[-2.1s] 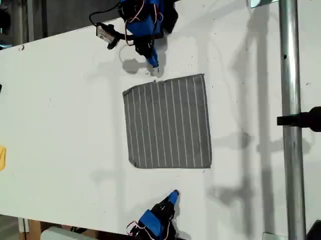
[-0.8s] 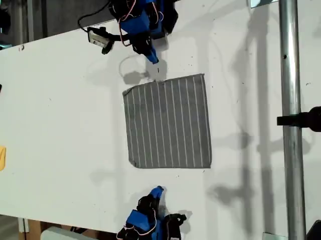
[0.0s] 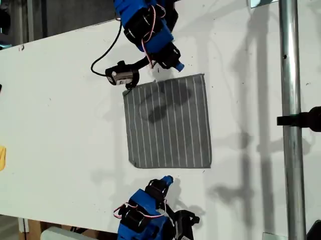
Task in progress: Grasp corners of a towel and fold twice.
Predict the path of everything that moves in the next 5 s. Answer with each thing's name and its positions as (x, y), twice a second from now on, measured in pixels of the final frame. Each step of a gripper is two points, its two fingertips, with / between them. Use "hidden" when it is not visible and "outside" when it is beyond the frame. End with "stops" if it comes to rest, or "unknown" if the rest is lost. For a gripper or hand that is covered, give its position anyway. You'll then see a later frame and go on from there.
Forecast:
robot's left gripper: (170, 178)/(170, 178) (171, 178)/(171, 178) (172, 178)/(172, 178) (172, 178)/(172, 178) (174, 179)/(174, 179) (174, 179)/(174, 179) (174, 180)/(174, 180) (174, 179)/(174, 179) (187, 165)/(189, 162) (190, 167)/(201, 153) (199, 163)/(206, 153)
robot's right gripper: (179, 70)/(179, 70) (177, 69)/(165, 55) (183, 68)/(168, 53) (185, 74)/(174, 62) (185, 79)/(177, 71) (186, 76)/(176, 66) (190, 81)/(184, 75) (190, 82)/(190, 82) (190, 83)/(190, 82) (190, 84)/(190, 84) (191, 86)/(191, 86)

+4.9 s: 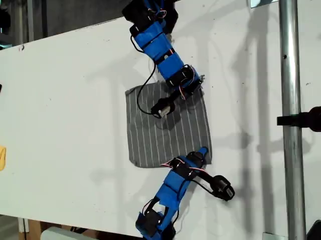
gray striped towel: (168, 124) (167, 123) (162, 127) (171, 124) (159, 123) (140, 122) (142, 121) stops
robot's left gripper: (197, 163)/(205, 152) (207, 159)/(207, 158) (194, 169)/(194, 168) (194, 172)/(195, 171) (160, 155)/(160, 155) (123, 153)/(123, 153) (138, 156)/(138, 156) (146, 158)/(146, 158) (144, 158)/(144, 158) (142, 165)/(146, 153) (129, 179)/(132, 154)
robot's right gripper: (191, 86)/(191, 86) (191, 86)/(191, 86) (190, 85)/(189, 84) (198, 82)/(198, 82) (161, 88)/(161, 88) (122, 87)/(122, 86) (140, 84)/(139, 84) (146, 87)/(146, 87) (150, 84)/(150, 83) (147, 76)/(142, 66) (134, 63)/(133, 52)

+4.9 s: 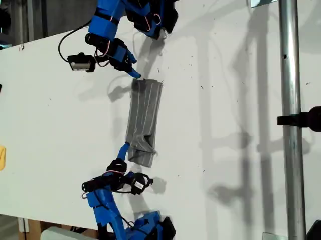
robot's left gripper: (131, 174)/(135, 150) (136, 190)/(137, 166) (146, 173)/(148, 158) (149, 160)/(156, 140) (147, 164)/(150, 152) (143, 166)/(144, 163) (140, 170)/(142, 164) (133, 185)/(137, 155) (144, 185)/(142, 174) (153, 182)/(153, 182) (154, 182)/(154, 182)
robot's right gripper: (135, 65)/(133, 54) (134, 62)/(134, 51) (135, 62)/(135, 51) (135, 62)/(135, 52) (136, 62)/(136, 52) (136, 62)/(135, 53) (136, 62)/(136, 54) (136, 62)/(136, 54) (144, 61)/(145, 56) (147, 62)/(148, 56) (145, 74)/(145, 57)

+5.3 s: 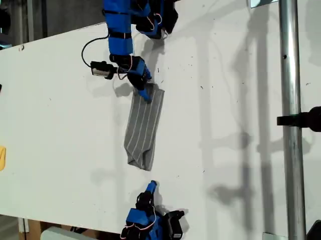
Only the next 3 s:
gray striped towel: (144, 125) (142, 122) (148, 100) (151, 94) (150, 104) stops
robot's right gripper: (148, 82)/(149, 65) (144, 95)/(144, 93) (143, 57)/(143, 56) (146, 92)/(145, 92) (133, 113)/(133, 106) (140, 73)/(140, 73) (150, 64)/(151, 61)

